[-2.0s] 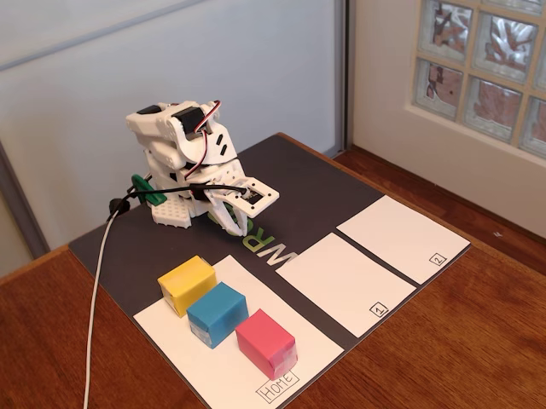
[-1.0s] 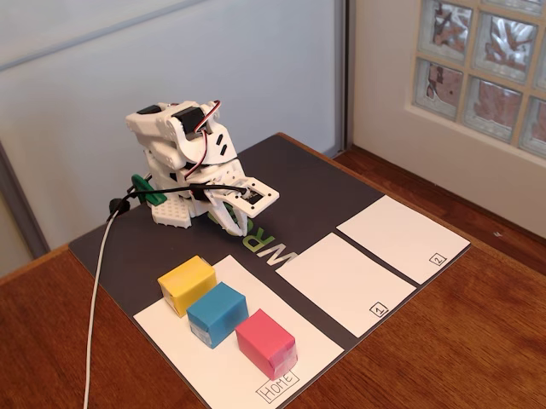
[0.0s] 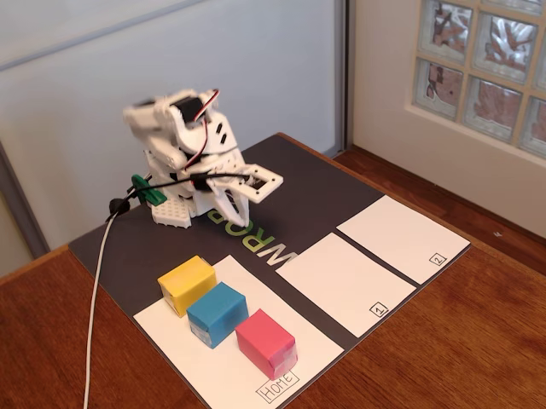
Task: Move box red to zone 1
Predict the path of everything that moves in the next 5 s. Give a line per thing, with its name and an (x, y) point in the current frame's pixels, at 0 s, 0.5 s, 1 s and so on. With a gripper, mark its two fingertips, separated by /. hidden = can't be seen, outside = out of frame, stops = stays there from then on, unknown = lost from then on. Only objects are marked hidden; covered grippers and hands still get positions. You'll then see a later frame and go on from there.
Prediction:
red box: (266, 344) (266, 344) (266, 344) (266, 344) (266, 344) (276, 351) (276, 351) (276, 351) (279, 350) stops
white robot gripper: (241, 225)/(247, 224) (245, 213)/(250, 211) (229, 288)/(237, 284) (211, 337)/(260, 306) (214, 356)/(269, 324) (227, 361)/(280, 332) (242, 326)/(282, 300) (232, 339)/(276, 311) (240, 355)/(283, 325) (250, 353)/(290, 322) (243, 356)/(291, 325)

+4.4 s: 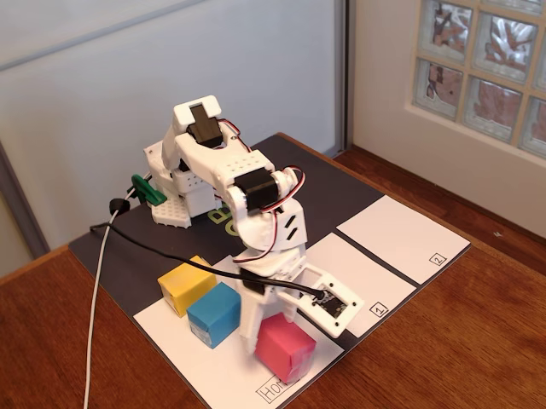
red box: (284, 348) (281, 350) (278, 352) (276, 354) (276, 354) (271, 333) (267, 313) (268, 291) (277, 265) (288, 237) (300, 208)
white robot gripper: (251, 353)/(290, 321) (245, 356)/(291, 325) (238, 359)/(291, 328) (238, 366)/(293, 335) (246, 379)/(297, 347) (247, 359)/(291, 329) (249, 339)/(286, 312) (251, 320)/(286, 294) (262, 295)/(294, 269) (279, 265)/(304, 239) (295, 235)/(314, 210)

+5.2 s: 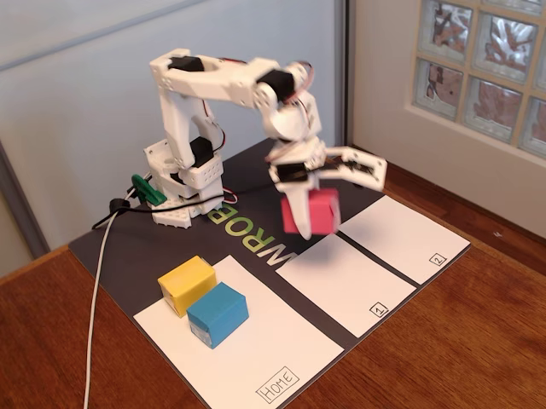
red box: (310, 211) (334, 237) (338, 250) (335, 260) (336, 263) (336, 268) (335, 269) (330, 275) stops
white robot gripper: (307, 239)/(324, 212) (330, 262)/(346, 236) (332, 273)/(348, 248) (328, 282)/(345, 257) (328, 284)/(346, 258) (327, 287)/(346, 259) (316, 295)/(345, 261) (304, 295)/(341, 263) (308, 285)/(343, 252) (307, 276)/(343, 244) (297, 270)/(338, 239)

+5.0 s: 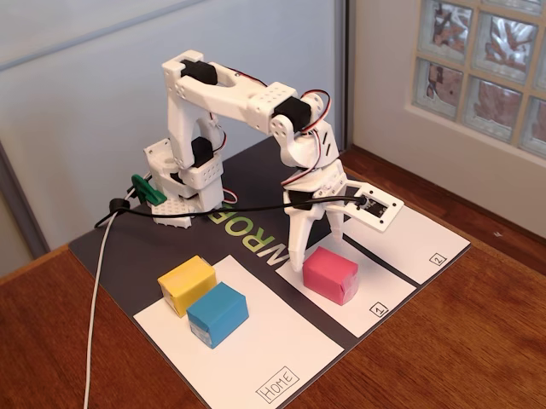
white robot gripper: (297, 270)/(338, 239) (265, 255)/(320, 228) (248, 220)/(299, 196) (260, 183)/(265, 181) (231, 208)/(236, 207) (228, 222)/(232, 222) (235, 227)/(240, 226) (238, 231)/(243, 229) stops

